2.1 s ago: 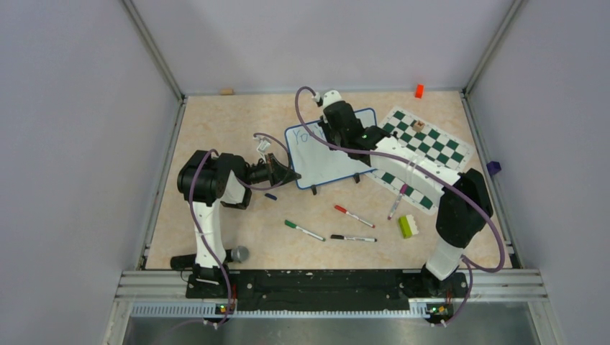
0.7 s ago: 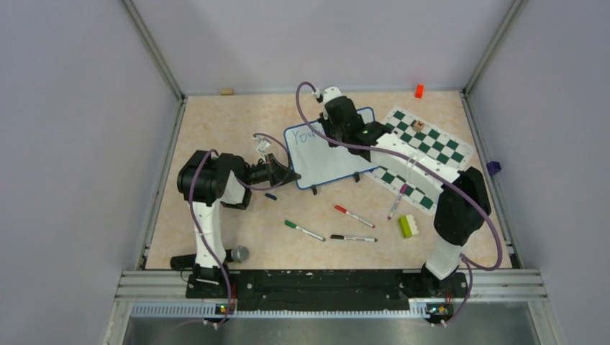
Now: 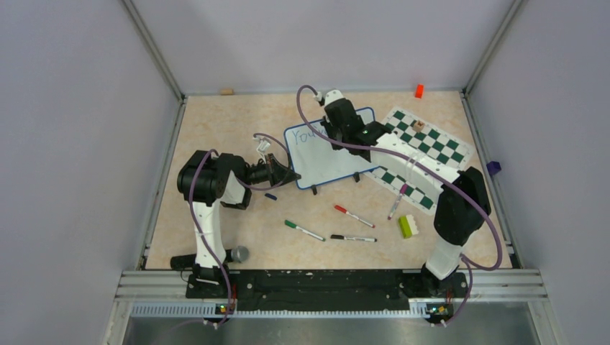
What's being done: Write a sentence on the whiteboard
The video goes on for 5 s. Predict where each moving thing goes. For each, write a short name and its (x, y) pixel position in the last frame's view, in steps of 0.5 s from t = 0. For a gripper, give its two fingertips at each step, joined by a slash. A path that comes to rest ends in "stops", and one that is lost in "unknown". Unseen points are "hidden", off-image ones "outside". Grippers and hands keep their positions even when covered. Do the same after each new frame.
robot's right gripper: (335, 137)/(337, 137) (341, 133)/(343, 132) (343, 132)/(345, 132) (346, 129)/(348, 129) (348, 129)/(350, 128) (349, 128)/(350, 128) (345, 127)/(346, 127) (346, 135)/(348, 134) (349, 131)/(351, 131) (355, 126)/(356, 126) (352, 125)/(354, 125)

